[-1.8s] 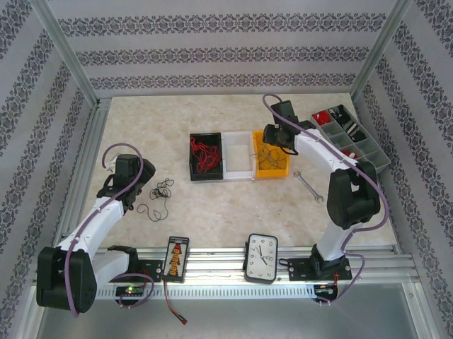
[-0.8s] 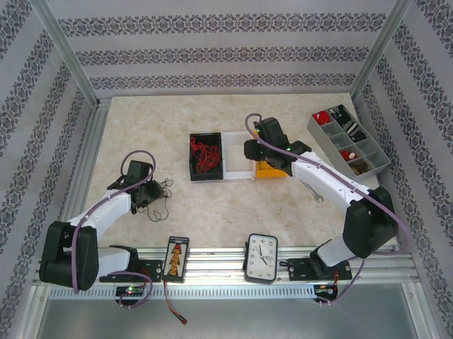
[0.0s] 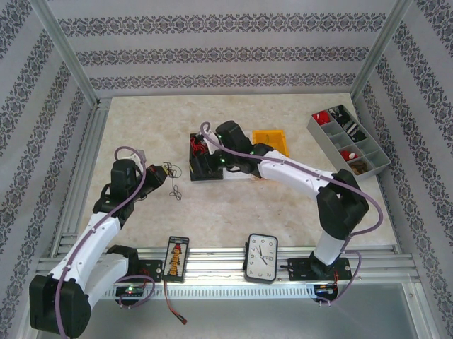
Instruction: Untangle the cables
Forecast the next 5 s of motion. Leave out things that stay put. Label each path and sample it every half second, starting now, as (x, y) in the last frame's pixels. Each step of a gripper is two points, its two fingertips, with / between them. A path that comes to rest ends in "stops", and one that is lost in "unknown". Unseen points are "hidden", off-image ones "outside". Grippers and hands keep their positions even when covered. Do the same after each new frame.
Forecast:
thin black cable: (173, 176) (179, 176) (187, 176) (193, 167) (204, 158) (222, 152) (251, 159) (256, 165) (247, 165) (248, 164) (254, 164)
thin black cable: (173, 182) (179, 182) (186, 182) (193, 174) (197, 160) (206, 153) (241, 164) (252, 172) (242, 172) (243, 171) (246, 171)
robot's left gripper: (165, 170)/(165, 170) (172, 167)/(172, 167) (170, 170)/(181, 164) (186, 177)/(198, 175) (191, 164)/(191, 164) (164, 138)/(164, 138) (112, 130)/(113, 130) (202, 147)/(213, 150) (234, 153)/(242, 158) (248, 159)/(252, 164) (253, 156)/(253, 156)
robot's right gripper: (190, 166)/(198, 162) (181, 169)/(188, 166) (191, 163)/(191, 163) (197, 158)/(198, 158) (204, 159)/(205, 159) (239, 152)/(239, 152) (286, 159)/(286, 159) (264, 153)/(264, 153) (254, 156)/(254, 156) (256, 155)/(256, 155) (264, 153)/(264, 153)

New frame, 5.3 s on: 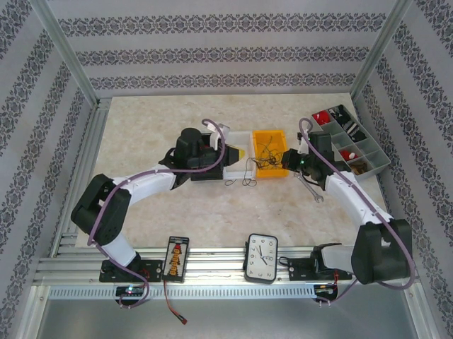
thin black cable: (261, 165) (261, 165) (250, 157) (247, 159) (251, 157) (250, 155) (247, 153) (243, 150) (236, 150) (229, 150) (224, 151)
thin black cable: (250, 172) (250, 172) (244, 167) (243, 167) (245, 167) (244, 166) (243, 164) (240, 162) (227, 160) (213, 158) (209, 158)
robot's left gripper: (243, 152)/(243, 152) (231, 149)/(239, 153) (228, 152)/(238, 156) (240, 147)/(249, 154) (250, 152)/(255, 157) (255, 151)/(256, 152) (248, 154)/(248, 154) (246, 147)/(246, 147) (245, 148)/(246, 148) (217, 146)/(217, 147) (216, 149)/(216, 149)
robot's right gripper: (282, 158)/(283, 158) (282, 159)/(282, 159) (257, 141)/(257, 141) (249, 150)/(249, 150) (257, 146)/(257, 146) (257, 147)/(257, 147) (268, 146)/(275, 150) (255, 158)/(267, 160) (251, 155)/(260, 154) (273, 151)/(273, 151) (248, 149)/(258, 150)

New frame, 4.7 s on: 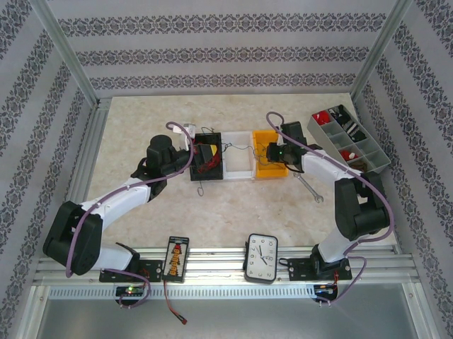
thin black cable: (226, 150) (223, 152) (224, 153) (220, 153) (210, 155) (212, 157) (220, 157) (227, 153) (250, 146) (276, 151) (287, 150)
thin black cable: (208, 157) (209, 158) (210, 159) (209, 156) (202, 159) (205, 161) (217, 168) (221, 171) (204, 163) (180, 159) (164, 161)
robot's left gripper: (215, 147)/(215, 147) (216, 148)/(216, 148) (216, 150)/(216, 150) (210, 147)/(210, 147) (207, 150)/(207, 150) (214, 153)/(214, 153) (225, 155)/(225, 155) (225, 154)/(226, 154) (195, 142)/(195, 142) (168, 139)/(168, 139) (163, 141)/(163, 141)
robot's right gripper: (269, 152)/(272, 152) (245, 146)/(255, 149) (241, 143)/(246, 152) (253, 147)/(253, 147) (279, 151)/(281, 154) (265, 132)/(272, 138) (229, 156)/(235, 156) (226, 148)/(226, 148) (292, 141)/(293, 141) (332, 150)/(332, 150) (300, 119)/(301, 119)

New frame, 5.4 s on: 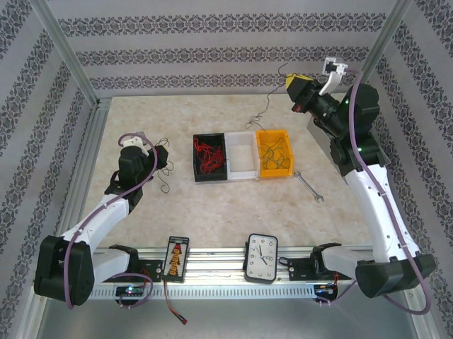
thin black cable: (266, 103) (243, 134) (239, 150) (242, 157) stops
thin black cable: (164, 165) (166, 169) (166, 159) (176, 138) (212, 127) (238, 135) (240, 147) stops
robot's left gripper: (163, 147)/(164, 147) (163, 150)/(164, 149) (163, 139)/(163, 139) (171, 119)/(172, 119) (218, 92)/(218, 92) (242, 121)/(244, 121) (222, 119)/(243, 118) (209, 128)/(229, 127) (226, 123)/(240, 124) (234, 138)/(237, 138) (213, 139)/(235, 139)
robot's right gripper: (289, 78)/(290, 78) (246, 102)/(247, 102) (240, 132)/(246, 132) (248, 126)/(260, 126) (268, 133)/(280, 135) (279, 138)/(291, 141) (282, 138)/(293, 141) (284, 142)/(295, 145) (282, 143)/(293, 147) (282, 144)/(292, 148) (288, 145)/(299, 150)

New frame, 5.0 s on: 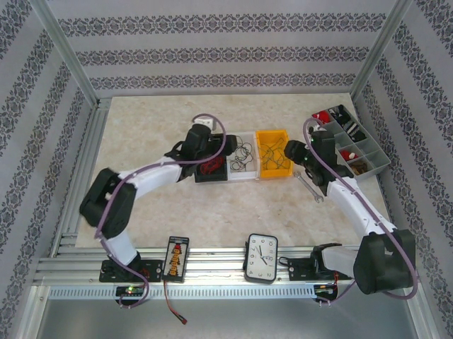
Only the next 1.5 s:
robot's left gripper: (210, 139)/(232, 139) (111, 162)/(136, 150) (115, 170)/(139, 163) (127, 162)/(152, 159)
robot's right gripper: (289, 146)/(301, 150) (312, 160)/(329, 165) (297, 155)/(321, 157) (294, 152)/(318, 153)

